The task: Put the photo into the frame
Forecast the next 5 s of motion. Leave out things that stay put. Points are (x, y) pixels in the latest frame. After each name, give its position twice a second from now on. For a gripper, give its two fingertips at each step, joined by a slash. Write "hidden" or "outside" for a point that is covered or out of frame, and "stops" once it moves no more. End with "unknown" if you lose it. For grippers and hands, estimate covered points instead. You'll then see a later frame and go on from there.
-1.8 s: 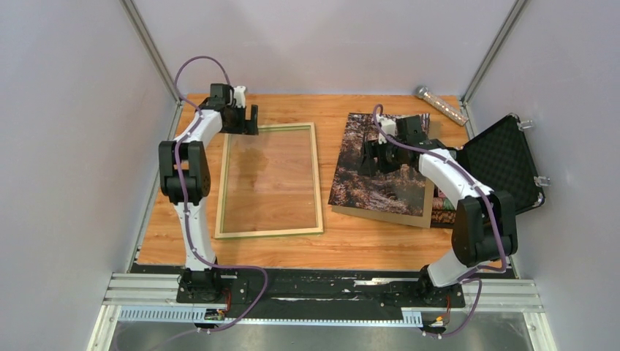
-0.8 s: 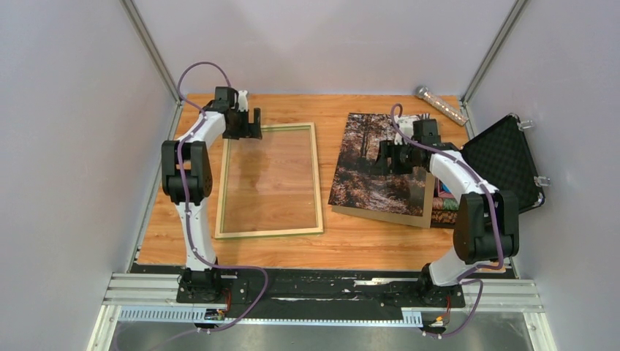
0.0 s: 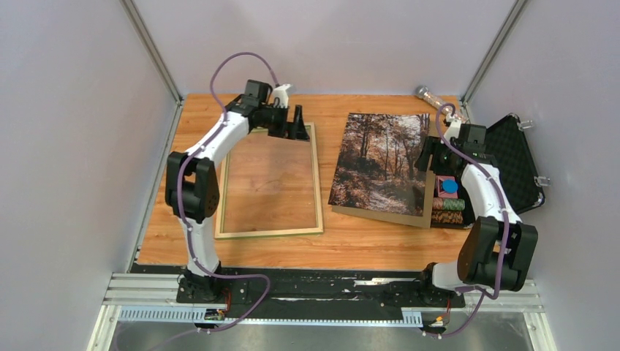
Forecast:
robot's left gripper: (292, 137)/(309, 139) (330, 151)/(347, 152) (333, 153)/(350, 153) (339, 155)/(355, 155) (339, 157)/(351, 156) (338, 157)/(350, 156) (338, 156)/(350, 155) (338, 157)/(349, 156) (337, 157)/(346, 155) (337, 160)/(337, 160) (335, 158)/(335, 158)
robot's right gripper: (415, 165)/(433, 168) (413, 169)/(429, 172) (412, 170)/(427, 173) (409, 169)/(424, 172) (403, 167)/(417, 171) (406, 166)/(420, 170) (414, 166)/(429, 169) (410, 168)/(425, 172) (404, 166)/(417, 170) stops

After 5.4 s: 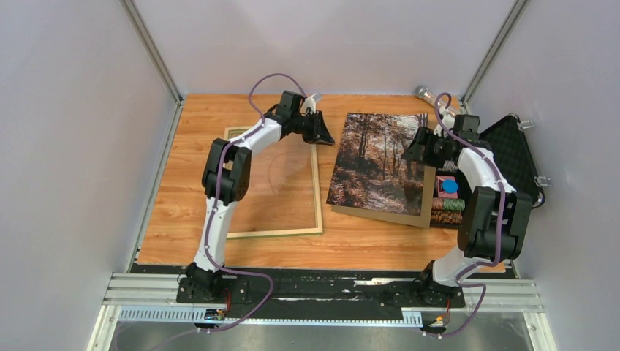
autumn forest photo: (381, 160) (380, 159) (377, 157) (376, 158) (376, 157) (371, 151) (362, 143) (314, 119) (253, 106) (239, 125) (262, 162)
robot's left gripper: (332, 144)/(335, 143) (329, 145)/(343, 142) (339, 152)/(349, 148) (340, 159)/(344, 158) (339, 158)/(339, 158) (336, 149)/(336, 149) (334, 138)/(334, 138) (301, 118)/(301, 118) (220, 95)/(220, 95) (237, 133)/(237, 133) (281, 170)/(281, 170)
robot's right gripper: (403, 156)/(418, 161) (411, 159)/(428, 163) (407, 162)/(423, 166) (406, 160)/(420, 164) (406, 160)/(420, 164) (401, 158)/(421, 164) (396, 153)/(415, 160) (349, 122)/(366, 120) (338, 124)/(355, 123) (340, 133)/(357, 132) (338, 146)/(353, 146)

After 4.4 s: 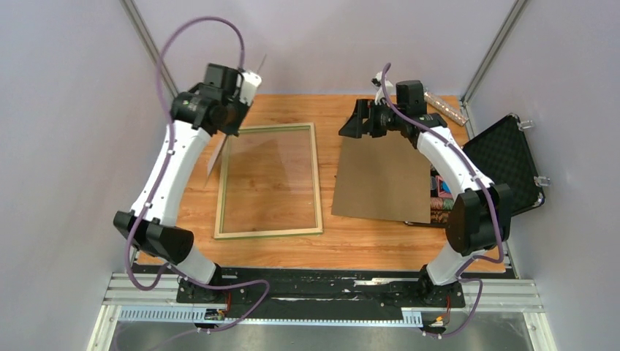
autumn forest photo: (235, 120) (259, 157) (273, 174) (282, 177) (286, 176) (286, 169) (287, 172) (289, 174) (282, 174) (276, 175) (273, 175)
robot's left gripper: (233, 126)/(233, 126) (278, 168)/(278, 168) (303, 182)/(303, 182) (317, 180)/(320, 179) (312, 186)/(327, 182) (284, 168)/(304, 166) (246, 156)/(269, 157) (237, 154)/(261, 155) stops
robot's right gripper: (340, 132)/(357, 131) (338, 145)/(354, 145) (327, 152)/(340, 157) (321, 154)/(332, 162) (319, 158)/(329, 167) (321, 159)/(323, 160) (322, 157)/(322, 158) (324, 157)/(324, 158) (313, 156)/(313, 156) (306, 158)/(306, 158) (303, 158)/(303, 158)

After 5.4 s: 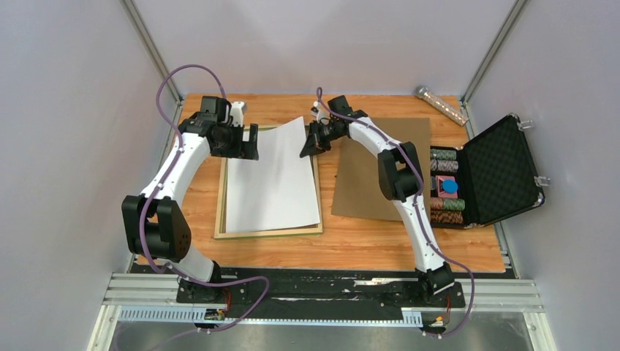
brown backing board: (384, 167) (384, 167) (384, 167) (384, 167) (384, 167) (384, 167) (384, 167) (383, 166) (381, 162) (380, 158) (377, 155)
robot's left gripper: (232, 156)/(257, 157) (233, 155)/(257, 157) (231, 155)/(256, 156) (230, 153)/(255, 155) (228, 152)/(253, 154) (235, 149)/(259, 153) (287, 145)/(308, 156) (324, 160)/(342, 169) (329, 167)/(347, 174) (335, 169)/(353, 175) (340, 177)/(356, 181)
robot's right gripper: (301, 156)/(302, 156) (303, 163)/(303, 163) (303, 164)/(304, 165) (299, 156)/(309, 161) (309, 152)/(324, 153) (344, 155)/(365, 150) (405, 156)/(429, 157) (422, 174)/(442, 180) (415, 181)/(428, 187) (415, 173)/(419, 175) (399, 146)/(407, 147)

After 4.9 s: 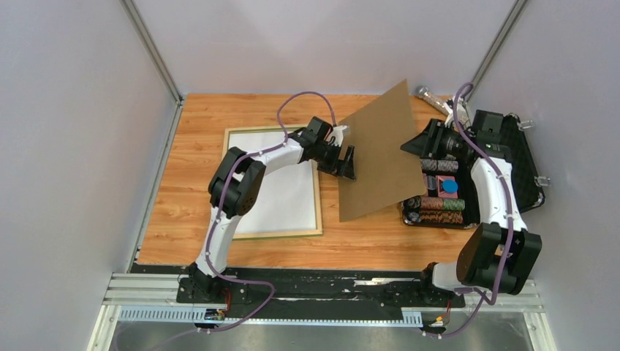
brown backing board: (378, 155) (365, 156) (352, 157) (329, 171) (304, 187) (302, 190) stops
robot's left gripper: (340, 176)/(356, 180) (338, 186)/(354, 190) (326, 172)/(342, 176) (302, 137)/(321, 143) (302, 135)/(322, 132) (265, 149)/(287, 144) (246, 180)/(267, 178) (249, 197)/(268, 194) (253, 196)/(271, 192) (254, 185)/(271, 180) (253, 183)/(270, 178)
robot's right gripper: (401, 147)/(408, 148) (368, 146)/(377, 143) (357, 156)/(364, 151) (343, 162)/(350, 156) (332, 159)/(338, 154) (330, 171)/(344, 168) (332, 175)/(347, 175) (333, 175)/(338, 176) (338, 178)/(339, 179) (339, 184)/(340, 184) (339, 183)/(340, 184)

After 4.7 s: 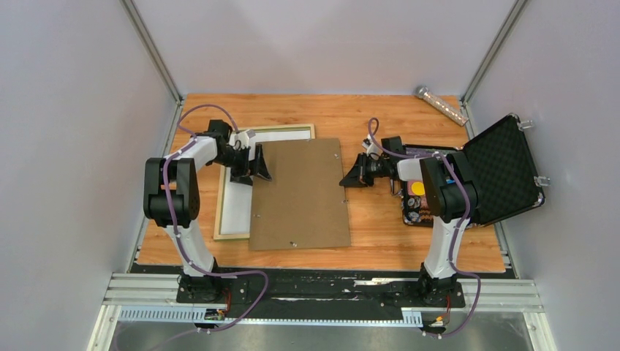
robot's left gripper: (254, 183)/(271, 179) (253, 183)/(270, 178) (247, 184)/(264, 179) (250, 191)/(266, 186) (251, 192)/(266, 187) (252, 194)/(267, 188) (256, 194)/(268, 188) (259, 188)/(267, 184) (264, 179)/(269, 175) (271, 178)/(272, 175) (270, 178)/(270, 178)

